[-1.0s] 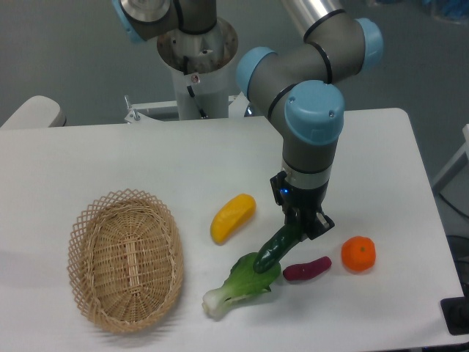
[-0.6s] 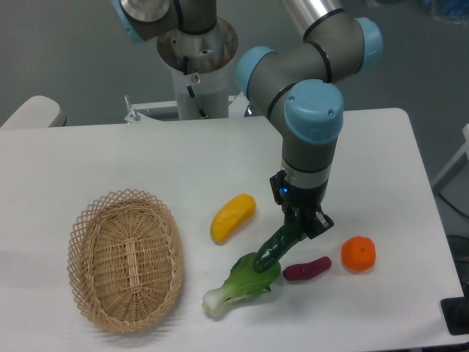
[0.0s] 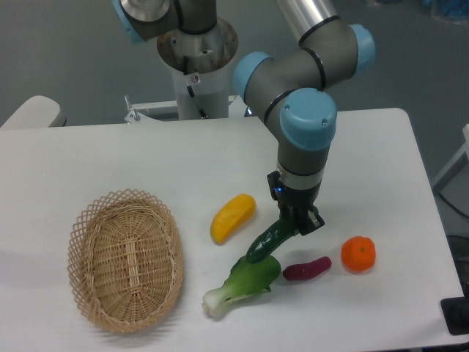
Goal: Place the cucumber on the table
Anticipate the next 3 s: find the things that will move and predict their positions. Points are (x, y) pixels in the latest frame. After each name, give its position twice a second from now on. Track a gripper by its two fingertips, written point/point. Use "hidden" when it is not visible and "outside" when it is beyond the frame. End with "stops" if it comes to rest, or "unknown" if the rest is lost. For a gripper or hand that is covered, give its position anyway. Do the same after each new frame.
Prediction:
dark green cucumber: (276, 235) (299, 216) (326, 208) stops
gripper: (292, 228)/(288, 223) (314, 211)/(311, 206) (345, 206)/(344, 201) (339, 205)/(337, 199) (342, 212)/(333, 193) (345, 226)/(324, 194) (332, 245)/(304, 214)

